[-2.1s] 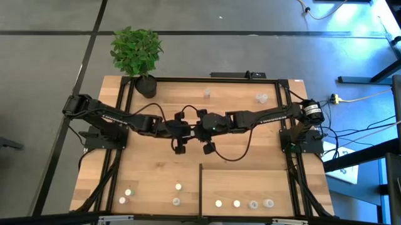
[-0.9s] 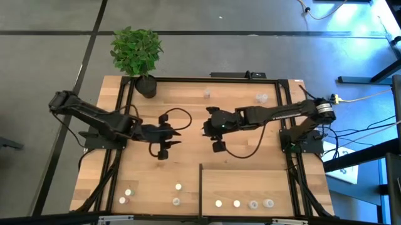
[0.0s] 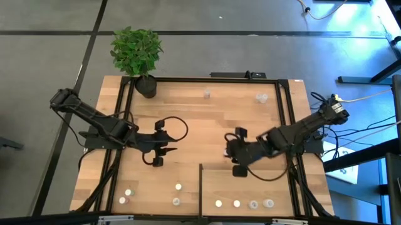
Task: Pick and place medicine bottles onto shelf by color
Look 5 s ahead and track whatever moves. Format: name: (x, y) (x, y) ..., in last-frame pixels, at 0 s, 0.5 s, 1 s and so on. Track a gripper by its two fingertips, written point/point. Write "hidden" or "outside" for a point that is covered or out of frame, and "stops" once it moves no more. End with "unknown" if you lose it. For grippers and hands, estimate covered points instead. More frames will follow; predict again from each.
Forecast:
white-capped pink medicine bottle: (227, 153) (233, 165) (237, 175) (238, 184) (237, 187) (237, 187) (237, 187) (237, 189) stops
robot's left gripper: (177, 142)/(177, 149) (176, 147)/(175, 153) (174, 153)/(173, 160) (174, 158)/(173, 165) stops
robot's right gripper: (225, 156)/(226, 150) (231, 167)/(232, 162) (237, 179)/(238, 174) (235, 188)/(235, 183) (236, 191)/(236, 185) (236, 191)/(236, 185) (236, 191)/(236, 186) (236, 192)/(236, 186) (235, 192)/(235, 186) (235, 194)/(235, 187) (234, 195)/(235, 186)

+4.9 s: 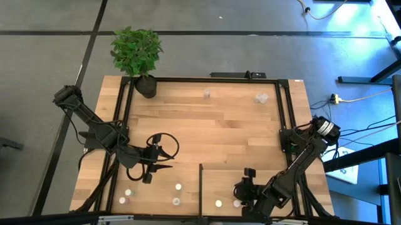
robot's left gripper: (174, 160)/(173, 167) (174, 160)/(173, 167) (174, 160)/(173, 167) (174, 160)/(173, 167) (175, 158)/(173, 165) (162, 167)/(161, 174) (142, 174)/(143, 179) (130, 185)/(133, 189) (125, 190)/(128, 194) stops
robot's right gripper: (235, 195)/(235, 186) (235, 196)/(235, 186) (232, 190)/(233, 179) (223, 178)/(224, 168) (218, 170)/(221, 160) (215, 169)/(216, 158) (215, 171)/(216, 160) (215, 170)/(216, 160) (215, 170)/(216, 160) (217, 177)/(217, 166) (218, 178)/(217, 167)

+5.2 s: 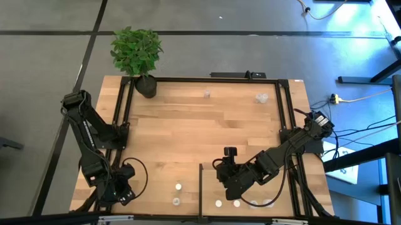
robot's left gripper: (126, 189)/(129, 193) (127, 188)/(130, 193) (127, 188)/(131, 192) (126, 185)/(131, 192) (127, 187)/(132, 195) (127, 188)/(132, 195) (130, 189)/(132, 192) (135, 185)/(137, 188) (155, 169)/(157, 173) (174, 141)/(175, 145) (176, 130)/(177, 133)
robot's right gripper: (218, 178)/(217, 167) (218, 178)/(217, 167) (218, 178)/(217, 167) (218, 178)/(217, 167) (218, 178)/(217, 167) (217, 178)/(216, 168) (217, 178)/(216, 168) (217, 178)/(216, 168) (217, 178)/(216, 167) (211, 164)/(212, 154) (207, 156)/(209, 146)

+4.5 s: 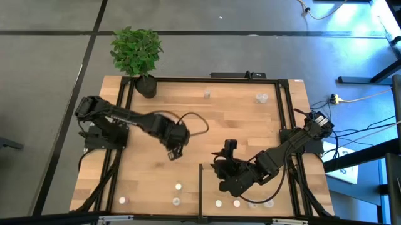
robot's left gripper: (174, 141)/(175, 145) (176, 130)/(177, 133) (181, 130)/(182, 133) (186, 131)/(187, 134) (186, 134)/(187, 137) (186, 136)/(187, 140) (186, 138)/(187, 141) (186, 136)/(187, 144) (186, 134)/(187, 144) (184, 127)/(186, 138) (177, 124)/(179, 136)
robot's right gripper: (211, 164)/(212, 154) (207, 156)/(209, 146) (207, 160)/(208, 149) (207, 165)/(207, 155) (207, 166)/(208, 155) (207, 166)/(207, 155) (206, 167)/(206, 157) stops

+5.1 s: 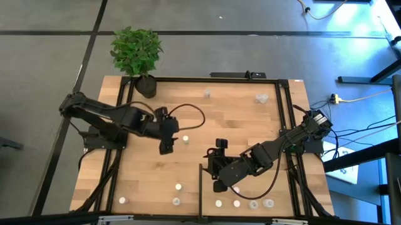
robot's left gripper: (176, 126)/(178, 138) (171, 133)/(173, 146) (165, 135)/(169, 147) (162, 137)/(167, 149) (161, 137)/(166, 149) (161, 136)/(166, 148) stops
robot's right gripper: (203, 168)/(204, 157) (201, 162)/(202, 152) (195, 130)/(196, 120) (192, 133)/(190, 124) (185, 130)/(184, 122) (186, 139)/(183, 131) (187, 142)/(182, 135) stops

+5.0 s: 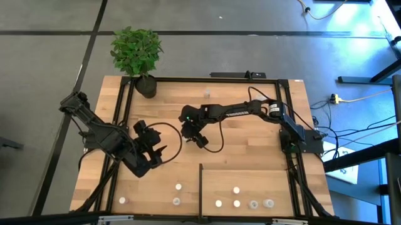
white-capped green medicine bottle: (185, 139) (185, 139) hidden hidden hidden hidden hidden (220, 176) (221, 181) (221, 184) (221, 187)
robot's left gripper: (161, 134)/(167, 145) (161, 133)/(166, 145) (160, 133)/(166, 145) (160, 133)/(166, 145) (159, 138)/(163, 150) (158, 146)/(161, 159) (156, 153)/(158, 166) (157, 158)/(158, 172) (158, 159)/(159, 173) (163, 176)/(161, 191) (168, 181)/(164, 196)
robot's right gripper: (187, 142)/(183, 137) (186, 141)/(183, 137) (185, 138)/(183, 134) (196, 126)/(195, 121) (205, 142)/(205, 136) (212, 159)/(212, 152) (218, 170)/(219, 164) (218, 179)/(219, 173) (219, 185)/(220, 179) (220, 189)/(220, 183) (219, 190)/(219, 184)

